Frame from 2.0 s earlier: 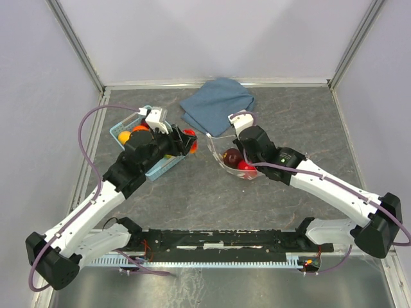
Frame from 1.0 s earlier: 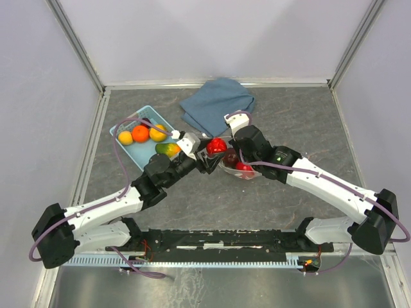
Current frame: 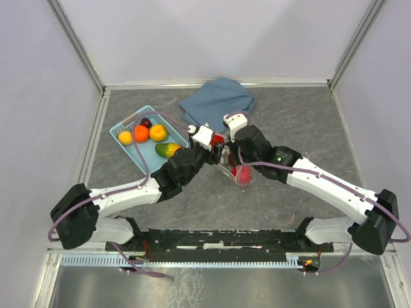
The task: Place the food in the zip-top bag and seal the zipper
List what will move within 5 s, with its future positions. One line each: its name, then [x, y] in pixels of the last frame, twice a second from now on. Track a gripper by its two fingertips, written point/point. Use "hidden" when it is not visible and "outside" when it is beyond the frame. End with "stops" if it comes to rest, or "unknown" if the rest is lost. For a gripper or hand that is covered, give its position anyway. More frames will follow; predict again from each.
clear zip-top bag: [234, 160] [233, 161] [231, 160] [228, 157] [225, 155] [227, 157] [230, 160] [236, 158] [242, 155] stops
red bell pepper: [217, 142] [221, 154] [222, 161] [219, 160] [215, 158] [219, 161] [225, 164] [232, 160] [239, 156] stops
red apple: [241, 175] [239, 176] [235, 177] [228, 175] [222, 174] [225, 176] [231, 179] [240, 175] [248, 170] [253, 168] [251, 169]
dark maroon fruit: [235, 158] hidden hidden hidden hidden hidden [231, 162] [239, 158] [247, 155] [251, 153] [250, 154]
robot's left gripper: [211, 135]/[224, 142] [208, 131]/[227, 134] [204, 135]/[223, 138] [195, 150]/[211, 151] [215, 147]/[215, 147] [221, 150]/[221, 150] [221, 151]/[221, 151] [215, 146]/[215, 146] [215, 140]/[229, 143] [177, 128]/[195, 127] [154, 149]/[172, 139]
robot's right gripper: [232, 150]/[232, 150] [229, 151]/[229, 151] [229, 150]/[229, 150] [229, 150]/[229, 150] [240, 147]/[240, 147] [245, 147]/[247, 146] [235, 139]/[239, 137] [249, 133]/[249, 133] [255, 130]/[255, 130] stops

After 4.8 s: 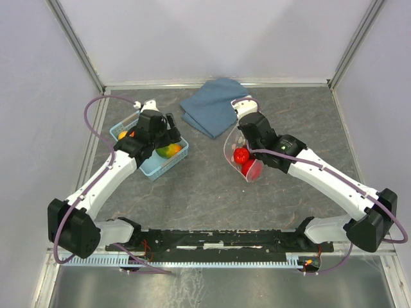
green-orange mango: [168, 150] [168, 150] [168, 151] [167, 151] [165, 154] [163, 155] [162, 157] [162, 154] [168, 146] [190, 140] [211, 138]
robot's left gripper: [161, 139]/[179, 134] [153, 154]/[170, 142] [156, 156]/[170, 143] [157, 155]/[170, 144] [155, 154]/[166, 145] [152, 156]/[165, 147] [156, 160]/[169, 151] [154, 161]/[167, 152] [151, 151]/[163, 141] [176, 134]/[189, 129] [203, 130]/[215, 130]
robot's right gripper: [256, 129]/[256, 129] [256, 130]/[256, 130] [255, 131]/[255, 131] [254, 132]/[254, 132] [254, 132]/[254, 132] [254, 132]/[254, 132] [254, 132]/[254, 132] [254, 132]/[254, 132] [252, 134]/[252, 134] [249, 137]/[249, 137] [246, 139]/[246, 139]

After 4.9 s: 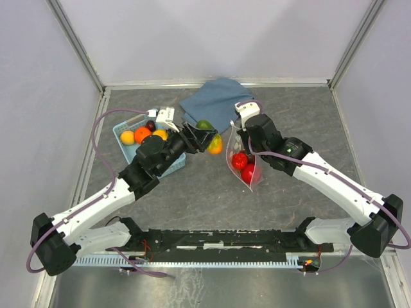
clear zip-top bag: [245, 158] [242, 159] [241, 160] [239, 160] [236, 158] [234, 153] [234, 150] [233, 148] [229, 150] [225, 154] [224, 155]
red bell pepper: [240, 161] [236, 164] [234, 165] [234, 165] [232, 160] [234, 154] [235, 152] [234, 151] hidden hidden hidden
green-orange mango: [210, 137] [220, 145] [228, 150] [233, 148] [232, 141] [230, 139] [229, 138] [228, 139] [224, 150] [219, 163] [218, 166]
red apple: [250, 174] [247, 176] [244, 178] [244, 179] [237, 175] [237, 169] [240, 166] [241, 163] [232, 168] [222, 176] [220, 178]
dark maroon fruit: [249, 158] [246, 160] [244, 161] [243, 161] [241, 157] hidden hidden hidden hidden [229, 158] [229, 158]
robot's left gripper: [205, 130]/[216, 130] [223, 134]/[234, 143] [227, 139]/[237, 154] [232, 138]/[242, 153] [229, 131]/[240, 144] [227, 129]/[241, 138] [225, 129]/[240, 135] [225, 128]/[241, 134] [219, 129]/[240, 138] [213, 130]/[234, 138] [197, 142]/[219, 146]
robot's right gripper: [246, 139]/[246, 139] [243, 140]/[243, 140] [242, 141]/[242, 141] [240, 143]/[240, 143] [241, 141]/[241, 141] [237, 138]/[237, 138] [235, 137]/[235, 137] [234, 137]/[234, 137] [235, 139]/[235, 139] [235, 141]/[235, 141] [234, 142]/[234, 142]

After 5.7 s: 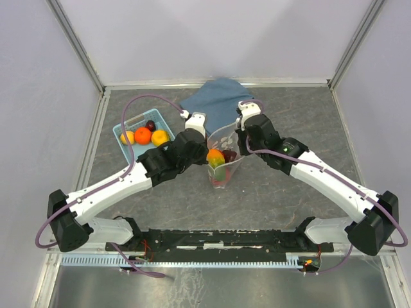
green-orange mango: [217, 163] [213, 160] [219, 163] [226, 165] stops
yellow-green citrus fruit: [161, 138] [161, 138] [161, 138] hidden hidden [161, 138] [161, 139] [162, 139] [161, 140] [165, 135] [181, 129]
red apple: [220, 178] [206, 173] [207, 172] [211, 171] [213, 171] stops
robot's left gripper: [207, 150]/[207, 150] [208, 144]/[208, 144] [205, 142]/[205, 142] [203, 141]/[208, 142] [179, 130]/[199, 131] [149, 138]/[169, 131] [146, 145]/[163, 135] [151, 143]/[167, 133] [155, 145]/[168, 136] [155, 140]/[168, 132] [178, 132]/[192, 128]
robot's right gripper: [239, 142]/[239, 142] [243, 141]/[244, 141] [248, 139]/[248, 139] stops

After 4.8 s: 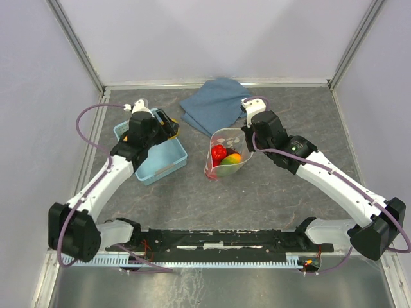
yellow-green citrus fruit: [170, 128] [197, 130] [220, 133] [231, 134] [234, 144] [237, 148] [240, 147] stops
robot's left gripper: [164, 133]/[178, 125] [193, 133]/[208, 133] [215, 131]/[229, 138] [225, 136]/[240, 142] [225, 137]/[242, 142] [223, 137]/[242, 143] [202, 135]/[223, 140] [165, 135]/[187, 134] [146, 140]/[165, 132] [136, 145]/[152, 134] [138, 142]/[153, 131]

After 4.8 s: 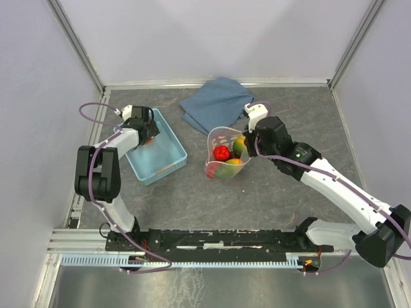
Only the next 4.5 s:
orange: [145, 135] [145, 135] [145, 135] [151, 131] [169, 127] [194, 132] [219, 137] [227, 141] [230, 149] [231, 154]
robot's left gripper: [137, 145]/[152, 134] [138, 142]/[154, 131] [138, 143]/[152, 134] [143, 138]/[158, 129] [166, 135]/[184, 132] [195, 134]/[213, 138] [222, 141]/[238, 147] [218, 146]/[236, 151] [216, 144]/[236, 150] [208, 139]/[230, 144]

